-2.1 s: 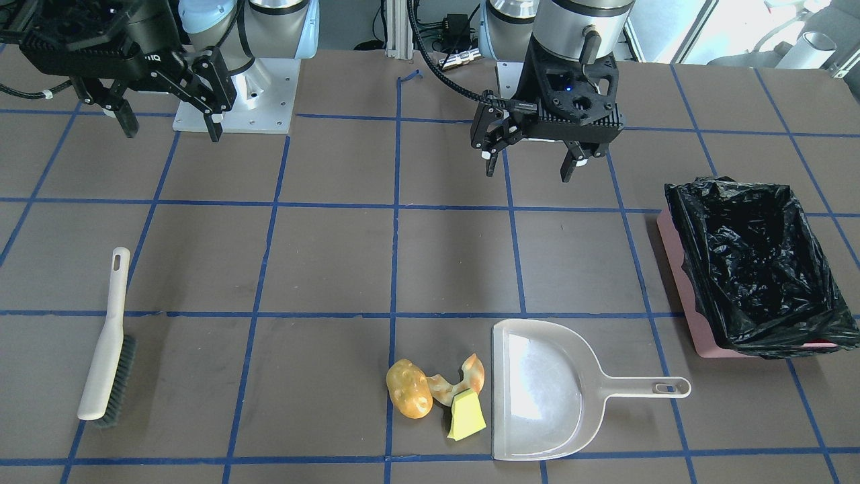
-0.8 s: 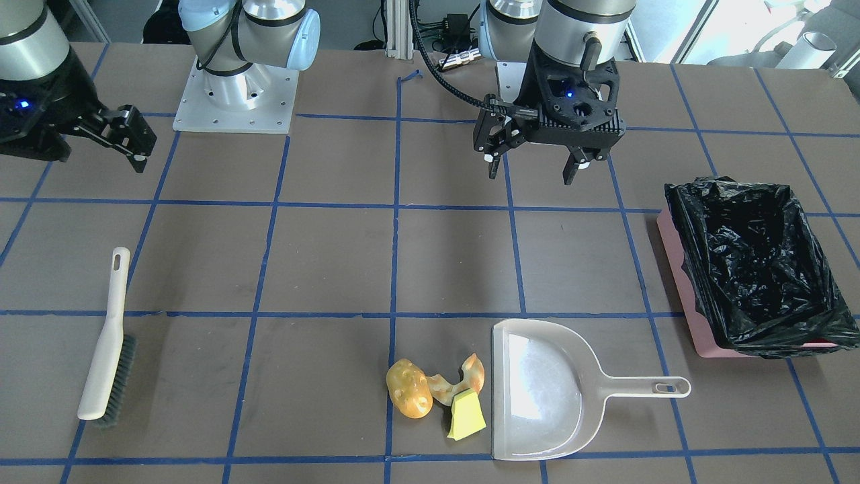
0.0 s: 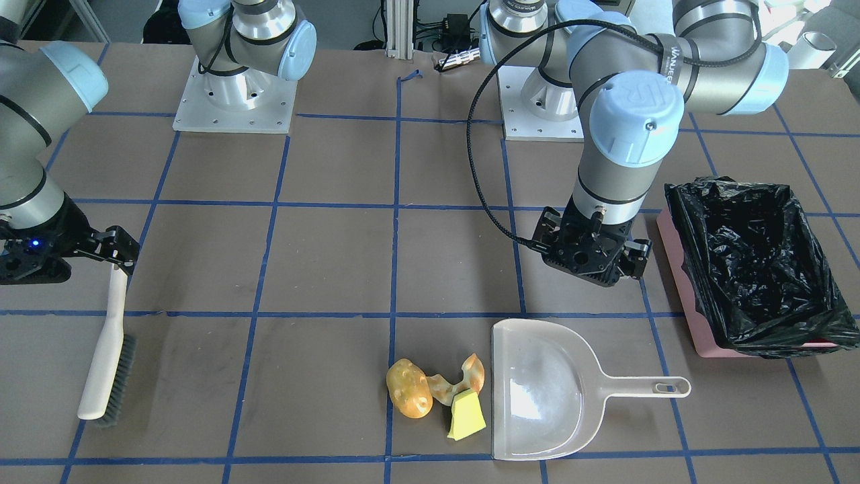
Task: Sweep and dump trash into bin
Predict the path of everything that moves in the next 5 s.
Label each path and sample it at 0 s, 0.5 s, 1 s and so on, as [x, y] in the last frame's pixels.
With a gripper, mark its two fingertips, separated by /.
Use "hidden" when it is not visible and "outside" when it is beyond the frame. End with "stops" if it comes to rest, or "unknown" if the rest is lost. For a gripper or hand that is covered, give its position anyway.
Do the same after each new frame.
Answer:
white hand brush: [107, 350] [107, 350] [107, 350] [107, 350] [107, 350] [107, 350] [111, 350] [129, 348] [169, 347] [278, 346] [347, 347]
robot's left gripper: [606, 282]/[550, 260] [622, 334]/[580, 293] [627, 362]/[607, 310] [648, 388]/[639, 334] [644, 405]/[629, 351] [643, 406]/[627, 353] [646, 406]/[630, 354] [643, 403]/[629, 358] [640, 394]/[633, 372] stops
robot's right gripper: [130, 271]/[71, 273] [141, 280]/[86, 286] [147, 278]/[99, 286] [148, 276]/[107, 283] [140, 278]/[109, 283] [136, 279]/[109, 284] [130, 282]/[113, 284] [121, 277]/[105, 279] [194, 276]/[178, 276] [310, 273]/[295, 271] [379, 283]/[365, 281]

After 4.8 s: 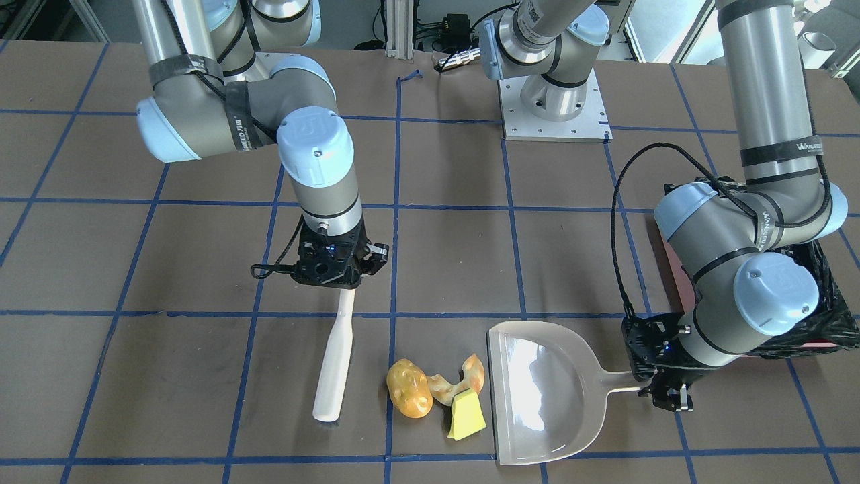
white hand brush: [336, 346] [360, 348] [385, 351] [409, 355] [431, 361] [452, 353] [471, 347] [462, 349] [453, 351] [351, 374] [183, 411]
orange oval bread roll: [408, 389] [414, 391] [419, 394] [433, 401] [456, 412] [477, 414] [498, 415] [507, 408] [516, 402] [525, 396] [533, 390]
curved croissant: [460, 380] [464, 381] [468, 382] [478, 382] [494, 381] [504, 378] [516, 376] [524, 371] [532, 366] [539, 361] [546, 354]
yellow sponge piece: [466, 415] [468, 417] [471, 419] [482, 422] [502, 428] [519, 431] [536, 434] [542, 429] [548, 424] [557, 419] [566, 415]
robot's right gripper: [358, 279]/[343, 277] [391, 282]/[376, 280] [406, 285]/[392, 283] [429, 292]/[415, 290] [452, 297]/[438, 295] [475, 290]/[461, 287] [489, 284]/[475, 282] [503, 276]/[489, 275] [493, 271]/[478, 271] [391, 306]/[374, 304] [226, 332]/[208, 329]

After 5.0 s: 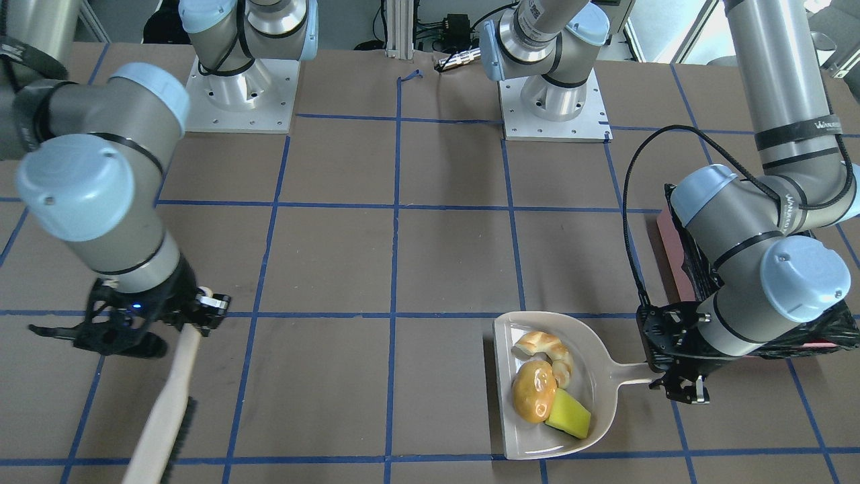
white hand brush: [167, 414] [125, 383] [97, 360] [99, 356] [97, 352] [97, 351] [99, 351] [104, 350] stops
white dustpan: [564, 382] [606, 346] [656, 308] [725, 264] [784, 229] [803, 222] [823, 218] [843, 219] [850, 217] [840, 213] [812, 228]
orange oval bread roll: [533, 390] [575, 354] [626, 316] [696, 273] [755, 236] [774, 231] [794, 229] [816, 233] [805, 246] [751, 272] [722, 286]
curved croissant: [547, 354] [584, 316] [631, 278] [698, 238] [755, 204] [775, 197] [795, 194] [814, 196] [802, 202] [748, 217] [718, 224]
yellow sponge piece: [567, 414] [611, 379] [663, 341] [731, 297] [790, 260] [811, 252] [831, 246] [848, 244] [835, 251] [781, 271] [752, 282]
robot's left gripper: [650, 387]/[645, 368] [684, 361]/[677, 342] [755, 306]/[747, 286] [828, 268]/[820, 250] outside outside outside outside outside outside outside
robot's right gripper: [209, 330]/[191, 327] [112, 301]/[95, 299] [125, 288]/[108, 288] [123, 287]/[106, 288] [123, 284]/[107, 284] [123, 283]/[107, 283] [122, 285]/[107, 285] [124, 284]/[105, 284] [135, 283]/[89, 283] [130, 285]/[76, 285] [101, 283]/[41, 282]

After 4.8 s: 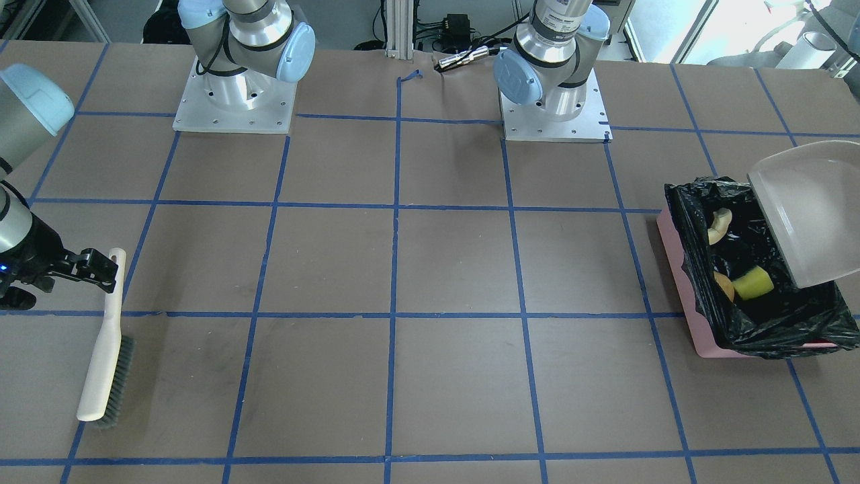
white dustpan: [834, 211] [787, 248] [739, 286] [675, 331] [599, 382] [582, 388] [564, 393] [555, 394] stops
robot's left gripper: outside outside outside [779, 324]/[767, 305] [688, 378]/[679, 358] [647, 403]/[640, 383] [641, 406]/[637, 386] [640, 404]/[636, 385] [637, 402]/[633, 382] [633, 401]/[630, 381] [632, 408]/[620, 361]
robot's right gripper: [112, 288]/[55, 287] [107, 275]/[45, 272] [164, 244]/[100, 239] [213, 171]/[145, 168] [215, 164]/[144, 161] [216, 173]/[146, 170] [215, 178]/[145, 176] stops

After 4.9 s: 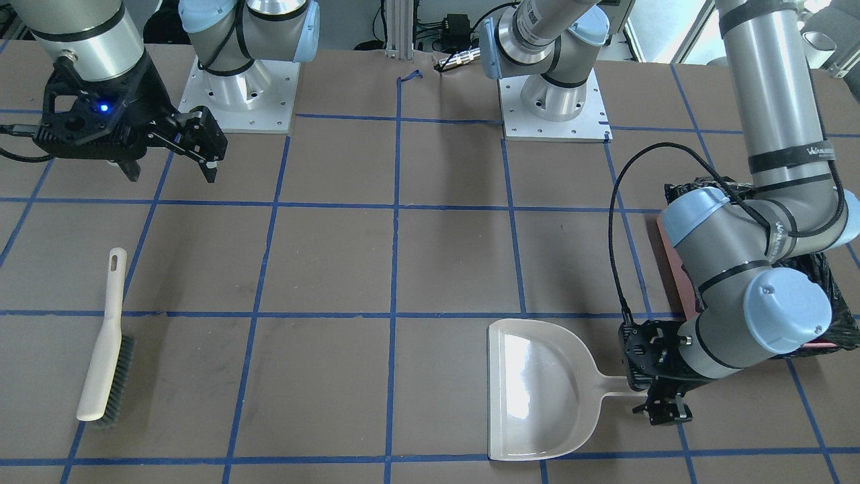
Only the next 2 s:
robot's left gripper: [633, 410]/[623, 364] [638, 381]/[612, 334] [611, 302]/[566, 268] [619, 214]/[552, 201] [615, 182]/[551, 181]

